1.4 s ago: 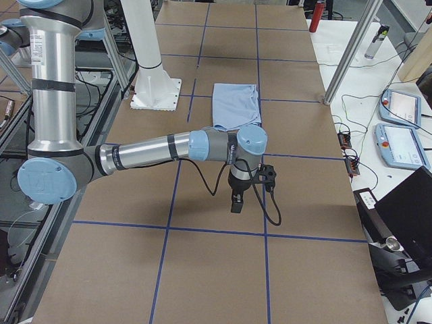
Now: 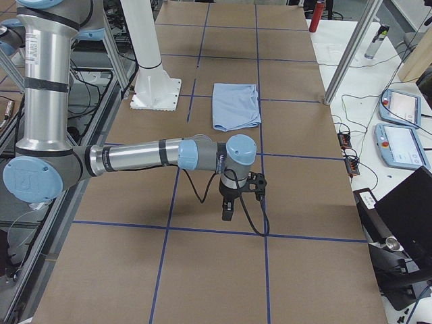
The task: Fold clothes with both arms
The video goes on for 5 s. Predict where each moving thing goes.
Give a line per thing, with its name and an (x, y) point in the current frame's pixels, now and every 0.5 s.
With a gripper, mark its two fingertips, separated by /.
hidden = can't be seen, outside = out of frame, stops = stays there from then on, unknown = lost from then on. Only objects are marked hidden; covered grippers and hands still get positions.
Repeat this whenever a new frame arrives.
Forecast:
robot's right gripper: (226, 196)/(225, 218) (226, 196)/(226, 218) (224, 199)/(223, 221) (221, 202)/(220, 224) (221, 202)/(220, 224) (221, 202)/(220, 225) (221, 202)/(220, 225) (221, 202)/(220, 224) (221, 201)/(221, 224) (223, 200)/(223, 222) (224, 199)/(224, 221)

